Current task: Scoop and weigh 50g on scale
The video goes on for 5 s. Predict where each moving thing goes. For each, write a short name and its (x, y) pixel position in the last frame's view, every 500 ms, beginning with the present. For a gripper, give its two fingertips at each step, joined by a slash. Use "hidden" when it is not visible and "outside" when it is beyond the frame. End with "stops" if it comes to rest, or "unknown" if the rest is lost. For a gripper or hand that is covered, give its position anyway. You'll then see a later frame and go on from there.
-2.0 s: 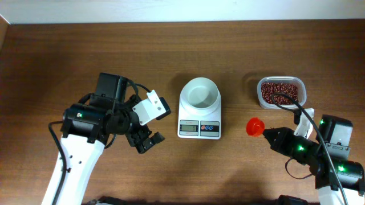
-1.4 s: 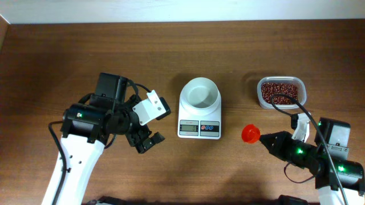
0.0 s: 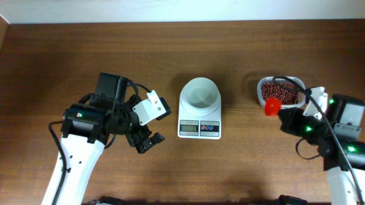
red measuring scoop: (274, 108) (278, 99) (282, 95) (285, 95) (286, 95) (290, 95) (280, 91) (254, 89) (219, 87) (201, 88) (203, 89)
robot's right gripper: (280, 112)/(280, 112) (291, 97)/(291, 97) (281, 97)/(281, 97) (291, 96)/(291, 96) (291, 95)/(291, 95) (298, 97)/(298, 97) (294, 94)/(294, 94) (265, 88)/(265, 88) (224, 84)/(224, 84) (208, 90)/(208, 90) (211, 90)/(211, 90)

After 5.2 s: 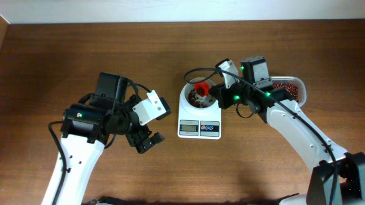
red measuring scoop: (204, 89) (208, 88) (206, 89) (224, 79) (259, 110) (275, 113) (291, 111) (289, 110) (289, 106) hidden hidden
robot's right gripper: (210, 90)/(210, 90) (213, 90)/(213, 89) (212, 91)/(212, 91) (231, 82)/(231, 82) (264, 114)/(264, 114) (282, 115)/(283, 115) (296, 110)/(296, 110) (293, 111)/(293, 111) (295, 101)/(295, 101) (285, 95)/(285, 95) (287, 93)/(287, 93)

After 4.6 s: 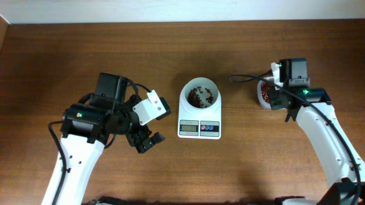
red measuring scoop: hidden hidden hidden (285, 94) (289, 93) (285, 87) (279, 83) (263, 84) (230, 85) (217, 83) (214, 84)
robot's right gripper: (284, 93)/(284, 93) (288, 93)/(288, 93) (283, 94)/(283, 94) (282, 95)/(282, 95) (295, 95)/(295, 95) (296, 94)/(296, 94) (291, 87)/(291, 87) (280, 89)/(280, 89) (239, 86)/(239, 86) (230, 80)/(230, 80) (221, 83)/(221, 83)

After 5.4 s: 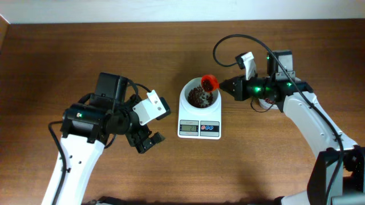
red measuring scoop: (212, 84) (211, 83) (211, 83) (211, 83) (211, 85) (210, 87) (210, 88) (211, 87) (211, 87) (249, 87) (297, 88)
robot's right gripper: (220, 85)/(220, 85) (219, 85)/(219, 85) (220, 84)/(220, 84) (218, 85)/(219, 85) (215, 85)/(216, 85) (215, 87)/(215, 87) (213, 89)/(213, 89) (216, 88)/(216, 88) (213, 90)/(213, 90) (213, 89)/(213, 89) (298, 92)/(298, 92)

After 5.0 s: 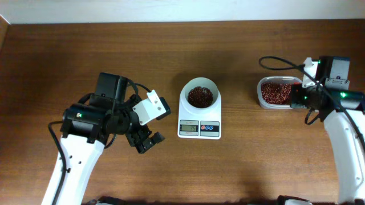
red measuring scoop: (297, 88) (290, 91) (283, 94) (271, 92) (259, 89) (248, 87) (221, 83) (212, 83) (211, 84) (208, 87) (208, 88)
robot's right gripper: (298, 92)/(298, 92) (276, 96)/(276, 96) (288, 96)/(289, 96) (291, 97)/(291, 97) (302, 97)/(302, 97) (259, 90)/(259, 90) (226, 86)/(226, 86) (224, 84)/(224, 84) (220, 85)/(220, 85) (217, 89)/(217, 89) (218, 89)/(218, 89)

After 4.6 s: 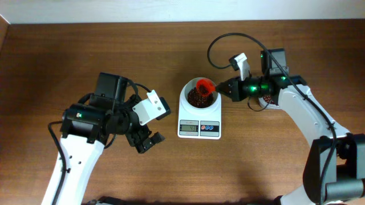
robot's right gripper: (216, 88)/(216, 88) (217, 88)/(217, 88) (219, 89)/(219, 89) (216, 89)/(216, 89) (213, 90)/(214, 90) (211, 92)/(211, 92) (211, 92)/(211, 92) (212, 92)/(212, 92) (214, 91)/(214, 91) (213, 92)/(213, 92) (210, 94)/(210, 94)

